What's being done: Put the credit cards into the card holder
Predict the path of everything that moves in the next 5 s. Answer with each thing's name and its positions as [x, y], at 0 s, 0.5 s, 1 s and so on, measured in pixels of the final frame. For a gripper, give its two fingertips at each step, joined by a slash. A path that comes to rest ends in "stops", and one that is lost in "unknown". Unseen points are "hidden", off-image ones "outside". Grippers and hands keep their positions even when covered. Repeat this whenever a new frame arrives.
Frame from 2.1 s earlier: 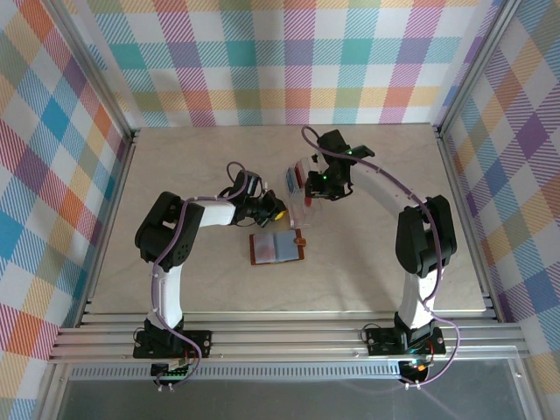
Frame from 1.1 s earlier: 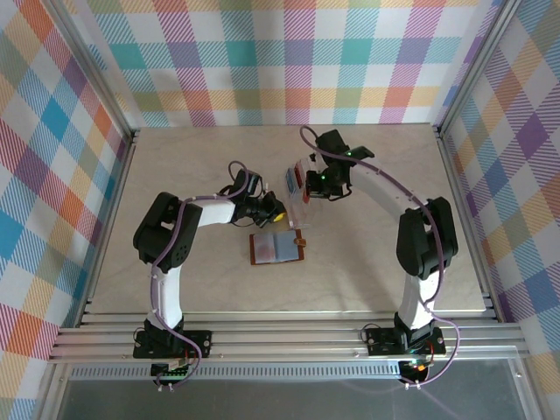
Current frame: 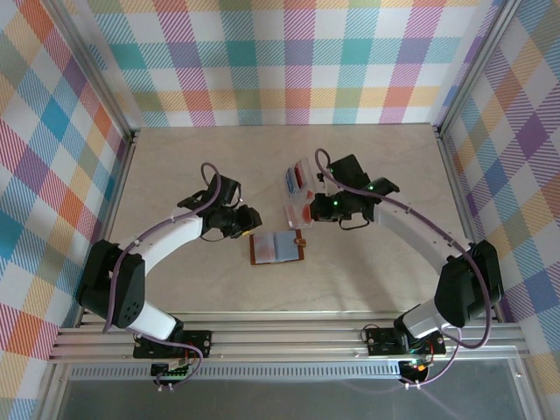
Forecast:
red and white credit card: [306, 213] [289, 236] [284, 244] [282, 244] [280, 244] [278, 245] [277, 245] stops
robot's left gripper: [251, 228]/[259, 224] [249, 243]/[257, 241] [251, 249]/[255, 248] stops
robot's right gripper: [312, 214]/[312, 214] [292, 238]/[292, 238] [289, 247]/[289, 247] [286, 247]/[286, 247] [286, 244]/[286, 244] [284, 246]/[284, 246] [281, 248]/[281, 248] [283, 252]/[283, 252] stops

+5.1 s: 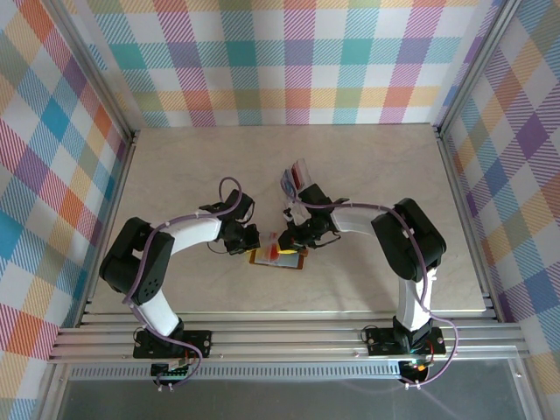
brown leather card holder: [278, 250] [279, 257] [279, 263] [278, 264] [277, 263] [277, 262] [275, 262] stops
red and white credit card: [274, 248] [273, 254] [272, 260] [269, 261] [266, 260] [266, 260] [266, 260] hidden hidden hidden hidden
robot's left gripper: [254, 249]/[256, 248] [253, 253]/[256, 252] [255, 255]/[258, 254] [256, 257]/[259, 256] [251, 260]/[254, 259] [251, 261]/[254, 260] [251, 261]/[255, 260] [257, 263]/[261, 261] [220, 269]/[229, 265] [236, 247]/[245, 244] [273, 240]/[279, 239]
robot's right gripper: [278, 252]/[278, 252] [279, 258]/[279, 258] [280, 266]/[280, 266] [276, 265]/[276, 265] [267, 259]/[275, 261] [284, 256]/[304, 253] [308, 261]/[308, 261] [267, 246]/[268, 246] [245, 254]/[256, 254] [257, 238]/[275, 237] [297, 251]/[311, 252]

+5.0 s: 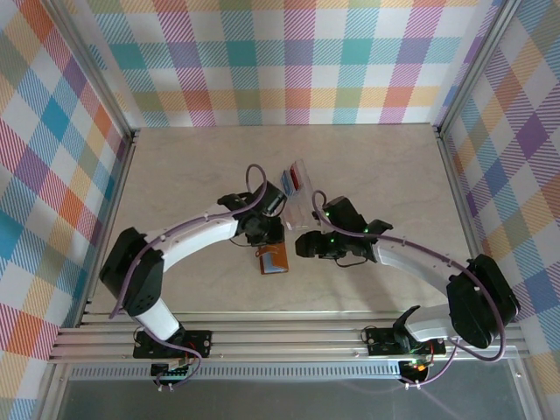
brown leather card holder: [273, 258] [264, 260] [269, 257] [293, 247] [310, 261] [300, 261] stops
robot's left gripper: [273, 240]/[279, 239] [251, 261]/[256, 260] [251, 261]/[256, 260] [234, 264]/[250, 259] [223, 267]/[241, 260] [245, 253]/[266, 248] [272, 252]/[294, 252] stops
robot's right gripper: [297, 251]/[311, 251] [283, 259]/[299, 259] [266, 261]/[273, 262] [304, 240]/[306, 240] [296, 266]/[308, 260] [303, 240]/[321, 237] [318, 255]/[325, 254] [321, 254]/[322, 254] [310, 254]/[310, 254] [304, 257]/[304, 257] [304, 257]/[304, 257]

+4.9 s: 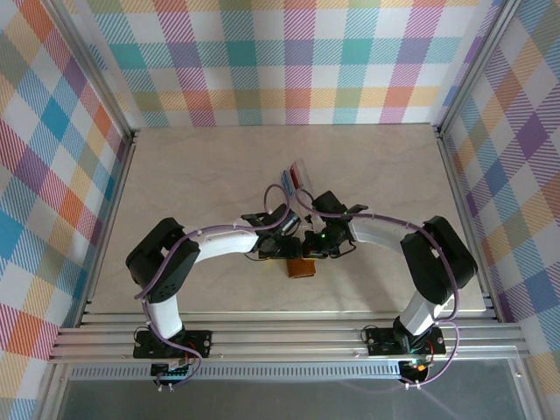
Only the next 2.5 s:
robot's left gripper: [274, 253]/[294, 253] [274, 254]/[293, 253] [273, 253]/[292, 252] [255, 256]/[281, 252] [201, 226]/[232, 215] [162, 225]/[193, 216]
robot's right gripper: [304, 257]/[304, 257] [303, 257]/[303, 257] [303, 259]/[303, 259] [297, 256]/[302, 256] [280, 229]/[307, 227] [372, 216]/[405, 218]

